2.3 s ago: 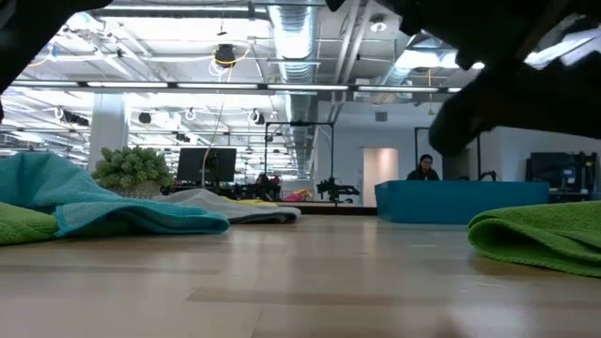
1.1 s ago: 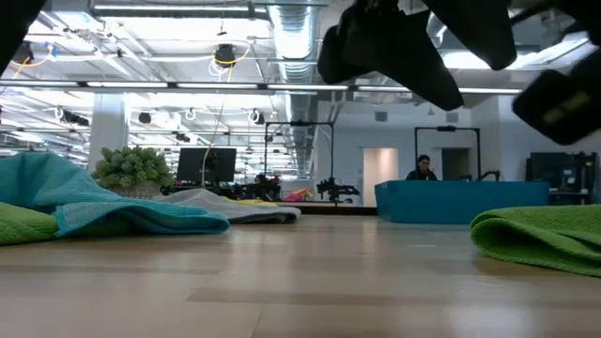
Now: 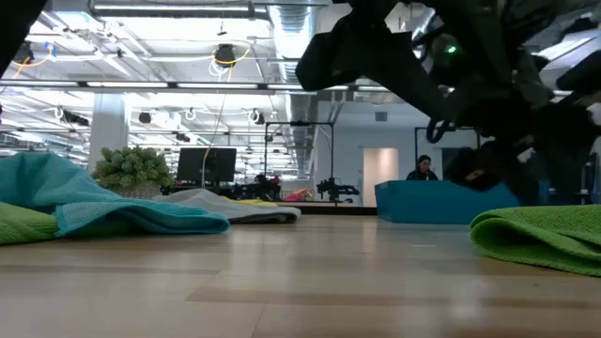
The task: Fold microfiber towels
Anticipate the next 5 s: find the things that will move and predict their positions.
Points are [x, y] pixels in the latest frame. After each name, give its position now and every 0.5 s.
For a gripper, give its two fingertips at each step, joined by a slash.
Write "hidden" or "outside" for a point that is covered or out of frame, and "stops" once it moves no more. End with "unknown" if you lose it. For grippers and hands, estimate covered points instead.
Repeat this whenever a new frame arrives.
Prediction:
green microfiber towel: [561, 239] [561, 239] [562, 241] [557, 240] [546, 234] [537, 218] [527, 206] [516, 197] [479, 186] [445, 160] [423, 120]
robot's left gripper: [452, 113]/[504, 79] [454, 107]/[511, 70] [452, 107]/[511, 70] [452, 108]/[509, 71] [443, 115]/[507, 79] [433, 170]/[486, 146] [399, 183]/[442, 175] [403, 159]/[448, 145] [383, 32]/[420, 4] [361, 13]/outside [360, 14]/outside
robot's right gripper: [565, 207]/[529, 220] [580, 232]/[542, 248] outside/[559, 251] [569, 247]/[565, 248] [528, 216]/[527, 216] [518, 180]/[518, 180] [512, 164]/[512, 164] [497, 142]/[497, 142] [472, 125]/[472, 125] [446, 94]/[446, 94] [418, 45]/[418, 45]

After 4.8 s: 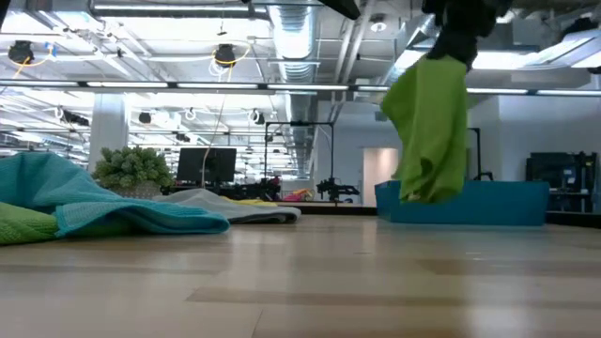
green microfiber towel: [429, 129] [414, 108] [406, 131] [415, 150] [428, 166] [410, 161] [412, 168] [436, 184] [456, 193] [467, 198] hidden
robot's left gripper: [359, 16]/outside [361, 14]/outside [362, 26]/[391, 6] [351, 42]/[377, 32] [351, 48]/[376, 39] stops
robot's right gripper: [426, 58]/[426, 58] [415, 47]/[415, 47] [406, 84]/[406, 84] [408, 105]/[408, 105] [426, 129]/[426, 129] [402, 105]/[402, 105] [413, 128]/[413, 129] [436, 155]/[436, 155] [470, 172]/[470, 172] [489, 177]/[489, 177] [498, 197]/[498, 197]

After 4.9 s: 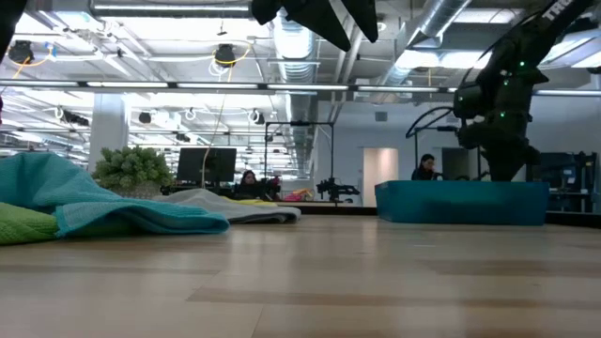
gray microfiber towel: [222, 208] [222, 208] [222, 208] [222, 208] [222, 208] [222, 208] [222, 208] [222, 208] [222, 208] [245, 204] [284, 193]
robot's left gripper: [350, 49]/[374, 42] [351, 50]/[374, 42] [351, 50]/[374, 42] [325, 59]/[348, 54] [223, 47]/[242, 45] [177, 64]/[196, 64] [166, 79]/[185, 81] stops
robot's right gripper: [497, 195]/[497, 195] [494, 199]/[497, 200] [487, 196]/[496, 198] [477, 161]/[486, 163] [415, 86]/[416, 95] [342, 99]/[338, 104] [302, 179]/[299, 176] [291, 220]/[290, 213] [287, 214]/[288, 210] [298, 211]/[298, 210] [317, 142]/[317, 142]

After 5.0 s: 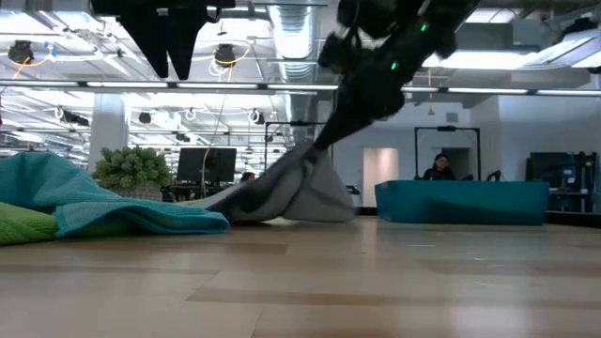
gray microfiber towel: [284, 193] [323, 175] [344, 166] [346, 140] [347, 113] [323, 131] [334, 174] [377, 192] [391, 211] [394, 220] [394, 220]
robot's left gripper: [165, 78]/[181, 81] [195, 74]/[210, 72] [273, 71]/[282, 64] [294, 80]/[305, 77] [295, 59]/[307, 55] [272, 53]/[283, 51] [257, 61]/[268, 59] [254, 58]/[264, 55] [252, 59]/[263, 56] [239, 66]/[248, 64] [221, 59]/[233, 56]
robot's right gripper: [317, 142]/[317, 142] [351, 71]/[351, 71] [355, 72]/[355, 72] [344, 58]/[344, 58] outside [329, 23]/[329, 23] [359, 96]/[359, 96] [435, 141]/[435, 142] [463, 150]/[458, 154] [387, 105]/[385, 122] [324, 177]/[328, 181]

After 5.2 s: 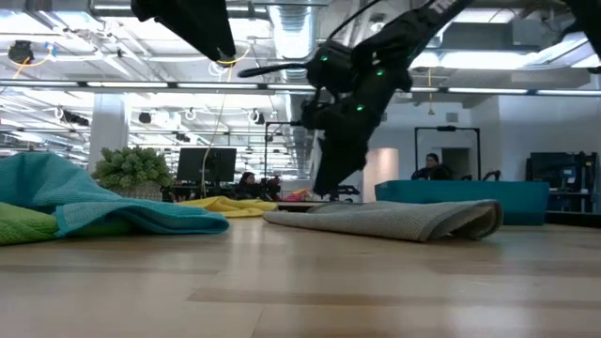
gray microfiber towel: [394, 220] [394, 220] [393, 220] [388, 219] [381, 217] [379, 217] [382, 219] [384, 219] [390, 220] [385, 207] [357, 184]
robot's right gripper: [310, 194]/[315, 196] [316, 205]/[321, 205] [320, 225]/[323, 224] [321, 208]/[321, 208] [315, 190]/[315, 190] [307, 186]/[309, 186] [309, 206]/[312, 206] [309, 216]/[311, 216] [320, 214]/[320, 214] [319, 155]/[319, 155] [332, 103]/[332, 103]

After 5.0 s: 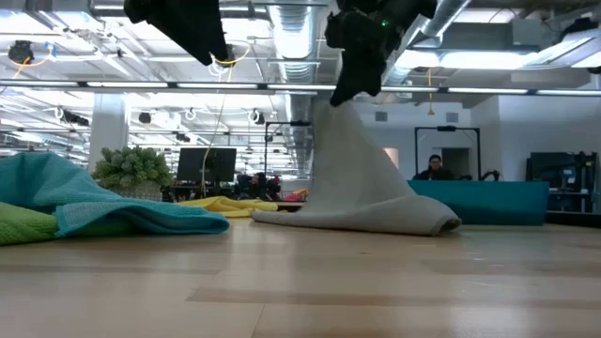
gray microfiber towel: [357, 184] [358, 178] [360, 161] [367, 153] [376, 147] [382, 142] [382, 142] [383, 142] [383, 142] [384, 137] [362, 128]
robot's left gripper: [211, 65]/[223, 62] [209, 66]/[222, 63] [221, 84]/[229, 86] [273, 103]/[275, 96] [287, 128]/[288, 117] [291, 148]/[293, 140] [290, 178]/[295, 172] [298, 185]/[303, 180] [303, 193]/[304, 191] [297, 142]/[297, 142] [276, 61]/[276, 61]
robot's right gripper: [332, 103]/[332, 103] [343, 91]/[343, 91] [359, 59]/[359, 59] [375, 30]/[375, 30] [380, 18]/[380, 18] [379, 23]/[379, 23] [380, 23]/[380, 23] [380, 24]/[380, 24] [381, 24]/[381, 24] [384, 26]/[384, 26] [374, 15]/[374, 15]

